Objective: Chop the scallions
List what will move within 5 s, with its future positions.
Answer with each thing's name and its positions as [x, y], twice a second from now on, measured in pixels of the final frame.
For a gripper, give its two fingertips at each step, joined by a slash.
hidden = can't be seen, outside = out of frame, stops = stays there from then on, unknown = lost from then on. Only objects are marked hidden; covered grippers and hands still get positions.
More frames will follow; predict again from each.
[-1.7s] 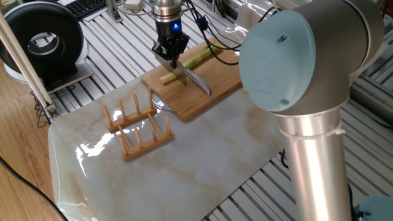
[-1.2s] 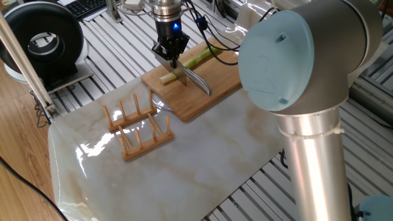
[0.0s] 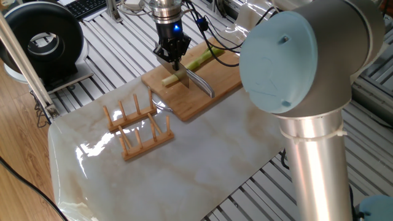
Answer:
steel kitchen knife: [185, 76] [185, 75] [181, 73] [177, 71] [176, 72] [177, 72] [179, 72] [180, 72] [185, 72] stops
green scallion: [193, 65] [193, 64] [189, 63] [185, 62] [185, 62] [186, 62] [187, 61] [187, 61] [191, 61] stops
gripper: [175, 68]/[175, 68] [173, 65]/[173, 64] [168, 64]/[169, 64] [168, 64]/[168, 64] [167, 65]/[167, 65] [169, 66]/[169, 66] [170, 65]/[170, 65] [174, 66]/[175, 66] [176, 67]/[176, 66] stops

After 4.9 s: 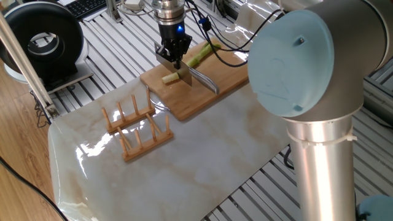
steel kitchen knife: [187, 74] [185, 71] [182, 71] [181, 73] [182, 73] [182, 73] [181, 73] [182, 67] [176, 61] [172, 59] [172, 56]
gripper: [178, 68]/[178, 68] [176, 64]/[176, 64] [173, 65]/[173, 65] [172, 68]/[173, 68] [175, 67]/[176, 67] [172, 68]/[173, 68] [172, 69]/[172, 69] [174, 60]/[174, 60] [167, 55]/[167, 55] [163, 51]/[163, 51] [163, 48]/[163, 48]

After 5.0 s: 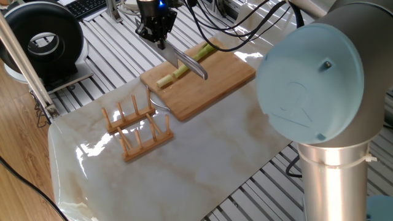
steel kitchen knife: [172, 56] [173, 56] [174, 55] [174, 55] [173, 56] [173, 56] [173, 55] [177, 53] [183, 50] [187, 50] [188, 52]
gripper: [163, 48]/[163, 48] [164, 48]/[164, 48] [164, 48]/[164, 47] [164, 47]/[164, 47] [164, 48]/[164, 48] [164, 48]/[164, 48] [164, 48]/[164, 47] [168, 45]/[168, 45] [174, 43]/[174, 43] [179, 44]/[179, 44] [177, 47]/[177, 47]

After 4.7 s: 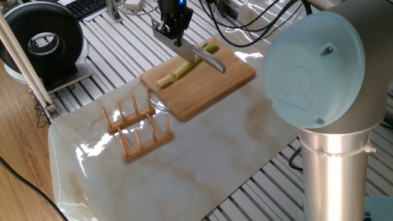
steel kitchen knife: [188, 52] [188, 52] [196, 52] [194, 55] [192, 59] [194, 59] [195, 60] [194, 61] stops
gripper: [178, 45]/[179, 45] [180, 46]/[180, 45] [186, 46]/[187, 46] [185, 49]/[185, 49] [184, 53]/[184, 52] [186, 52]/[186, 52] [186, 53]/[186, 53] [185, 54]/[186, 54] stops

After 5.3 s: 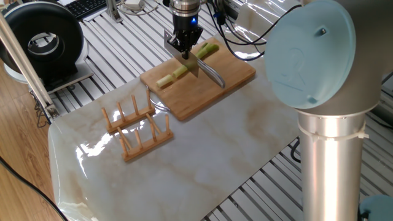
steel kitchen knife: [193, 65] [194, 66] [194, 65] [193, 65] [191, 64] [189, 64] [190, 63] [191, 62] [193, 62] [192, 61] [190, 57]

